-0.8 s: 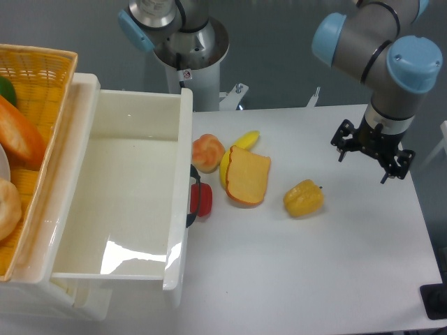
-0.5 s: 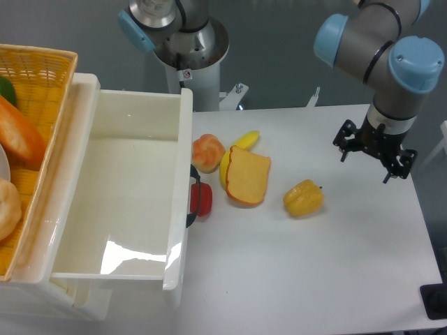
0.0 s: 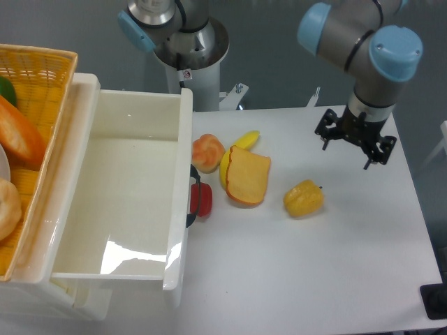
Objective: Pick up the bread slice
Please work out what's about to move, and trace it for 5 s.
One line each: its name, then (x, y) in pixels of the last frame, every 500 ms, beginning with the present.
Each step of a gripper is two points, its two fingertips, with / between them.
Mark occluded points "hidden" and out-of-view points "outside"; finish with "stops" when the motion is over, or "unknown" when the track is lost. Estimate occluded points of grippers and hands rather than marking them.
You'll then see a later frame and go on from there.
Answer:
bread slice: (248, 176) (248, 176) (248, 176) (248, 176) (248, 176) (248, 176) (248, 176) (254, 178) (259, 180) stops
gripper: (364, 165)/(326, 148) (333, 152)/(297, 134) (287, 153)/(250, 138) (256, 180)/(219, 169) (257, 181)/(222, 172) (258, 191)/(226, 183) (257, 192)/(226, 184) (257, 192)/(227, 186) (243, 191)/(243, 191) (248, 195)/(248, 195) (262, 195)/(229, 191)

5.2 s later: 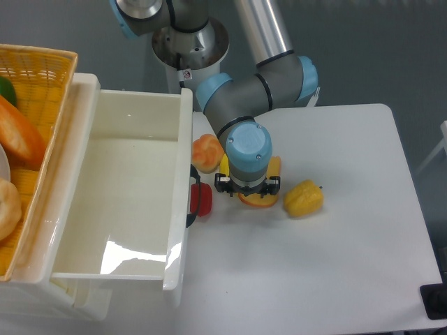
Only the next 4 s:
bread slice: (259, 180) (259, 180) (260, 180) (262, 181) (263, 182) (265, 183) (273, 197) (306, 206) (324, 211)
yellow bell pepper: (303, 198) (303, 198) (303, 198) (303, 198) (303, 198) (303, 198) (305, 202) (321, 211) (330, 216)
gripper: (266, 192)/(230, 191) (266, 189)/(231, 192) (263, 192)/(229, 195) (258, 193)/(233, 196) (250, 194)/(241, 195) (246, 195)/(246, 195) (258, 204)/(258, 204) (289, 206)/(289, 206) (318, 193)/(318, 193)

